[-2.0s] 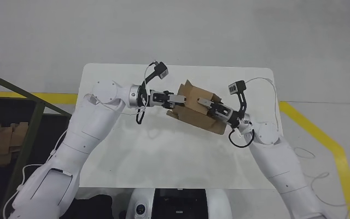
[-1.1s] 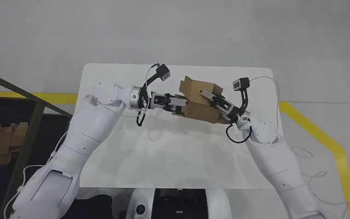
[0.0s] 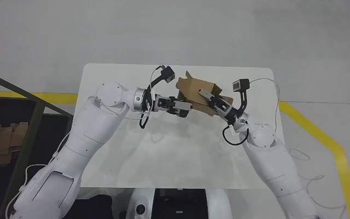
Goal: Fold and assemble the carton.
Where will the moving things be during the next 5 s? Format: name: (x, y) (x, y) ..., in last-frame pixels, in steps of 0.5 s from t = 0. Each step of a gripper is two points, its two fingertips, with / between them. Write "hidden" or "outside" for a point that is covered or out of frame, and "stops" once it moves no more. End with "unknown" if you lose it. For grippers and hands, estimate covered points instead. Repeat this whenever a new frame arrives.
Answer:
brown cardboard carton: (202, 96) (203, 95) (202, 96) (204, 105) (208, 112) stops
robot's left gripper: (189, 110)/(191, 107) (188, 108)/(190, 105) (187, 107)/(188, 104) (175, 101)/(174, 94) (162, 93)/(162, 97) (159, 85)/(162, 104) (157, 81)/(162, 104) (160, 81)/(168, 112) (162, 88)/(165, 122) (162, 93)/(164, 126) (173, 109)/(169, 142)
robot's right gripper: (199, 90)/(199, 90) (197, 94)/(196, 94) (193, 95)/(193, 95) (201, 101)/(201, 101) (203, 111)/(203, 111) (208, 107)/(208, 107) stops

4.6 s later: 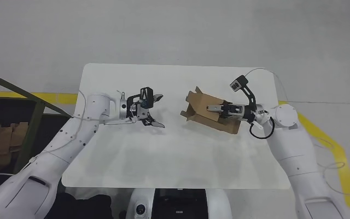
robot's left gripper: (163, 96)/(164, 129) (176, 110)/(170, 144) (183, 112)/(175, 146) (187, 110)/(177, 145) (189, 110)/(179, 146) (191, 108)/(181, 144) (190, 106)/(181, 142) (192, 112)/(185, 139) (192, 115)/(188, 134) (190, 117)/(188, 130) (190, 117)/(187, 128)
robot's right gripper: (206, 108)/(206, 108) (206, 106)/(206, 106) (204, 107)/(204, 107) (202, 109)/(202, 109) (201, 111)/(201, 111) (201, 111)/(200, 111) (200, 112)/(200, 112) (200, 112)/(200, 112) stops

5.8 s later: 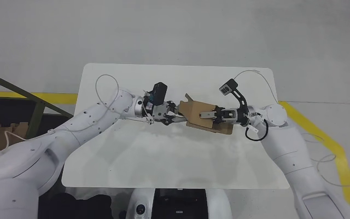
brown cardboard carton: (204, 116) (204, 116) (205, 117) (203, 120) (197, 126) (199, 123) (200, 122) (199, 123) (202, 120) (207, 113) (203, 114)
robot's left gripper: (190, 113)/(188, 122) (193, 113)/(191, 124) (186, 97)/(182, 127) (166, 75)/(168, 107) (172, 74)/(177, 98) (181, 87)/(184, 111) (183, 93)/(185, 119) (186, 92)/(187, 119) (185, 90)/(187, 117) (179, 90)/(181, 116) (184, 92)/(185, 120)
robot's right gripper: (199, 115)/(199, 115) (199, 115)/(199, 115) (202, 114)/(201, 114) (198, 120)/(198, 121) (191, 129)/(191, 129) (195, 124)/(195, 124) (196, 122)/(196, 123) (194, 124)/(194, 124) (197, 120)/(197, 120) (205, 111)/(205, 111) (198, 113)/(198, 113)

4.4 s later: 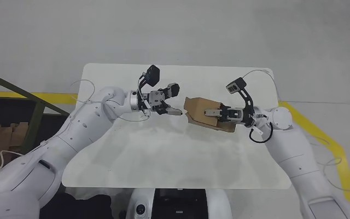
brown cardboard carton: (208, 113) (203, 114) (202, 114) (206, 110) (207, 109) (202, 112) stops
robot's left gripper: (179, 88)/(181, 115) (182, 92)/(184, 119) (187, 92)/(189, 119) (179, 89)/(181, 115) (175, 85)/(177, 112) (172, 82)/(180, 105) (172, 83)/(179, 104) (175, 86)/(181, 107) (179, 88)/(183, 110) (181, 88)/(185, 110) (182, 88)/(186, 111)
robot's right gripper: (204, 112)/(204, 112) (199, 113)/(199, 113) (198, 112)/(198, 112) (207, 104)/(207, 104) (200, 106)/(200, 106) (195, 111)/(195, 111) (193, 112)/(193, 112) stops

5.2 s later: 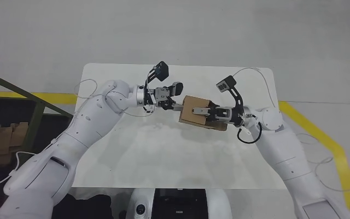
brown cardboard carton: (200, 112) (200, 113) (202, 113) (202, 115) (196, 121) (191, 122) (189, 121) (190, 121) (190, 121) stops
robot's left gripper: (183, 88)/(187, 111) (184, 88)/(188, 112) (178, 85)/(183, 108) (169, 84)/(175, 112) (161, 98)/(164, 130) (161, 105)/(161, 136) (167, 104)/(167, 136) (174, 104)/(174, 135) (178, 105)/(178, 135) (180, 108)/(180, 131) (180, 107)/(181, 129)
robot's right gripper: (192, 110)/(192, 110) (193, 111)/(193, 111) (196, 109)/(195, 109) (193, 112)/(193, 112) (186, 118)/(186, 118) (181, 120)/(182, 122) (189, 113)/(192, 122) (206, 116)/(205, 124) (210, 124)/(208, 130) (204, 129)/(205, 135) (201, 134)/(202, 134)

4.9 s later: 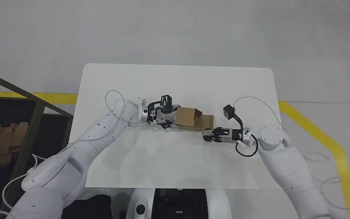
robot's left gripper: (180, 107)/(181, 129) (180, 107)/(181, 128) (182, 108)/(182, 130) (182, 108)/(181, 131) (181, 108)/(181, 130) (175, 107)/(174, 136) (171, 99)/(170, 130) (171, 99)/(171, 129) (176, 105)/(173, 135) (180, 105)/(177, 135) (183, 112)/(181, 128)
robot's right gripper: (202, 133)/(202, 134) (200, 129)/(200, 129) (193, 127)/(193, 127) (202, 118)/(202, 118) (202, 116)/(202, 116) (204, 116)/(204, 116) (203, 129)/(203, 129) (201, 125)/(201, 125) (200, 120)/(201, 120) (200, 119)/(200, 119) (203, 122)/(203, 122)

